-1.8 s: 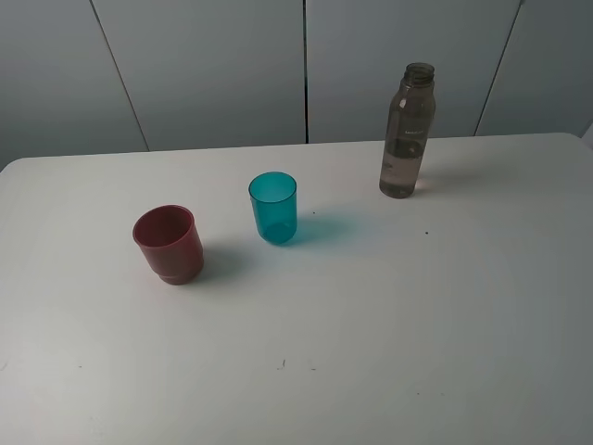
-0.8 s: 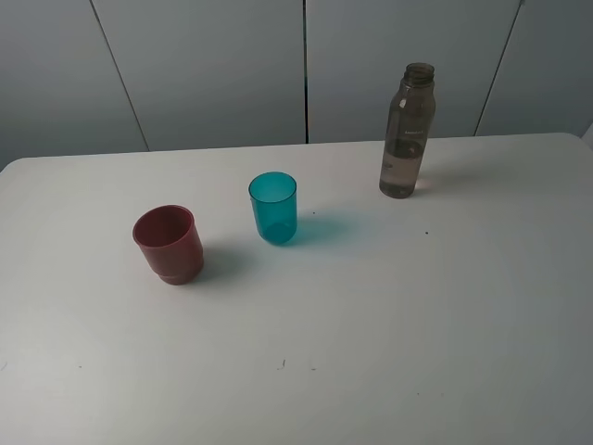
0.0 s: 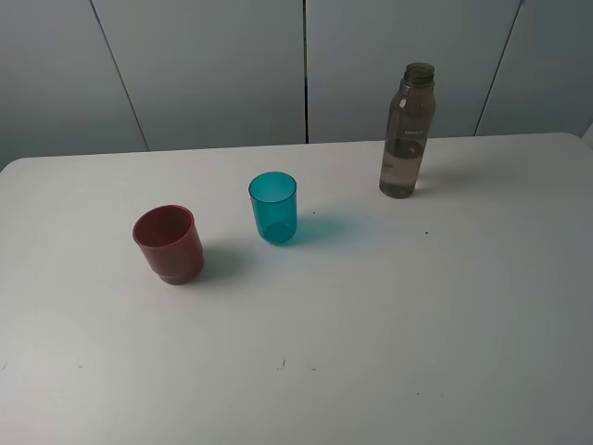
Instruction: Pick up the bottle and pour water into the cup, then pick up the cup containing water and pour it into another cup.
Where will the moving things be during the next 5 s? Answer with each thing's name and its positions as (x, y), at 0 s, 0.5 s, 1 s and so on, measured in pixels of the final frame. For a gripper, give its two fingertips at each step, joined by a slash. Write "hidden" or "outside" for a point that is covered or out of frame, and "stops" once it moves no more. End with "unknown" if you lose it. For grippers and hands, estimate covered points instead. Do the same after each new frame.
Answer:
black robot gripper: outside outside outside (397, 180)/(436, 170) (394, 173)/(439, 168) (386, 172)/(432, 172) (383, 156)/(429, 156) (378, 145)/(426, 146) (378, 141)/(425, 143) stops

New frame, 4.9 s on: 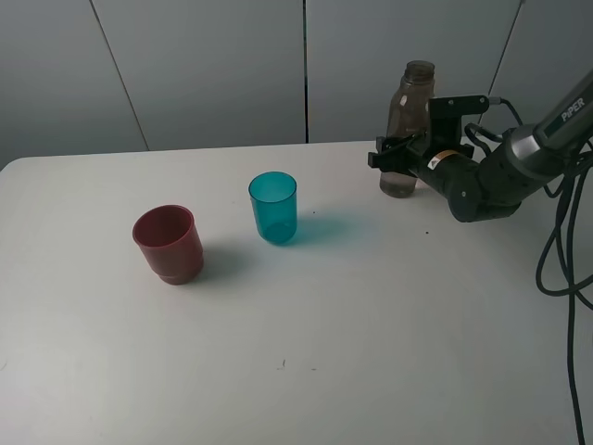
smoky transparent bottle: (408, 131) (405, 126) (393, 109) (376, 92) (362, 96) (350, 100) (343, 104) (334, 106) (329, 109) stops
black robot gripper: (380, 140)/(423, 142) (378, 136)/(418, 137) (365, 126)/(406, 119) (352, 115)/(389, 99) (341, 118)/(373, 94) (336, 122)/(360, 91) (337, 126)/(350, 90) (333, 130)/(339, 90) (331, 131)/(332, 90) stops

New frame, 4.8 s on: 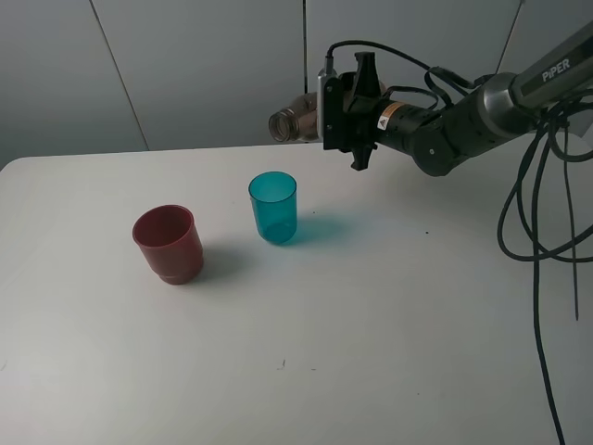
black robot gripper: (335, 131)/(329, 90) (335, 131)/(326, 91) (337, 130)/(324, 92) (339, 130)/(324, 92) (340, 129)/(322, 93) (341, 128)/(321, 93) (342, 125)/(320, 91) (344, 123)/(319, 92) (345, 122)/(318, 92) (342, 122)/(315, 91) (336, 124)/(308, 93)

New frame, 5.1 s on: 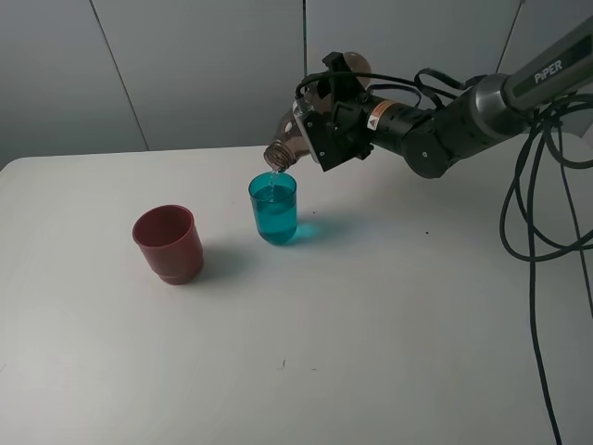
smoky transparent bottle: (320, 110) (320, 109) (319, 116) (328, 89) (372, 79) (386, 102) (384, 115) (385, 118) (386, 122) stops
black robot gripper: (335, 124)/(307, 94) (331, 126)/(310, 90) (325, 135)/(316, 95) (315, 109)/(342, 80) (345, 97)/(387, 91) (358, 118)/(401, 115) (357, 130)/(400, 125) (361, 141)/(405, 135) (366, 155)/(410, 146) (371, 171)/(413, 159) (353, 216)/(394, 188)

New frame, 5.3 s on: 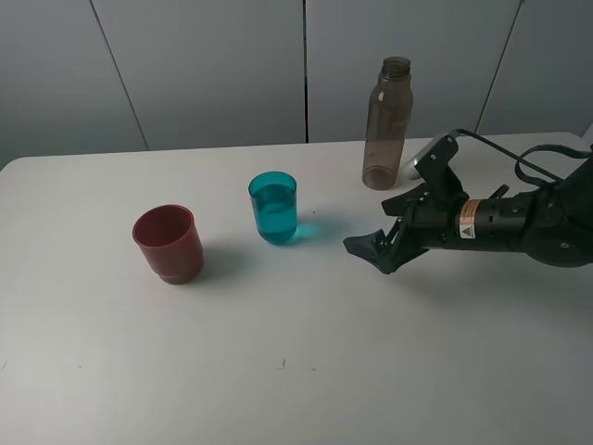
black robot gripper: (344, 242)/(383, 204) (305, 238)/(343, 199) (286, 229)/(323, 190) (275, 236)/(311, 196) (258, 234)/(296, 194) (255, 224)/(295, 185) (251, 221)/(291, 184) (245, 220)/(287, 184) (240, 219)/(284, 184) (243, 214)/(284, 184) (247, 210)/(284, 184)

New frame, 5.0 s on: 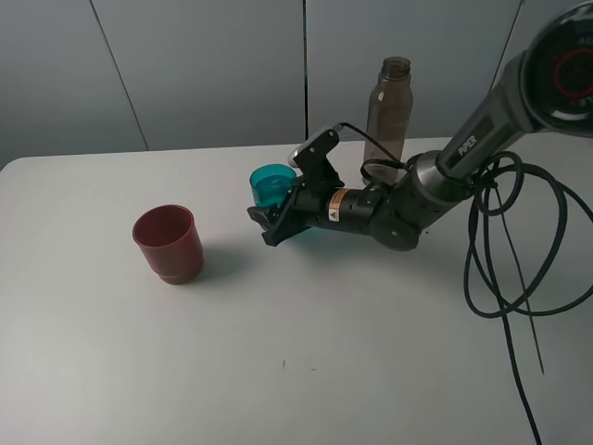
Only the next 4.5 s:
teal transparent cup: (274, 200) (262, 156) (236, 127) (205, 125) (188, 134) (181, 139) (175, 140) (165, 147) (158, 153) (156, 152)
black robot gripper: (247, 210)/(284, 184) (235, 168)/(272, 143) (209, 141)/(247, 117) (178, 142)/(216, 114) (166, 158)/(196, 120) (165, 166)/(186, 121) (163, 168)/(175, 121) (159, 173)/(162, 125) (157, 176)/(150, 130) (158, 174)/(145, 130)

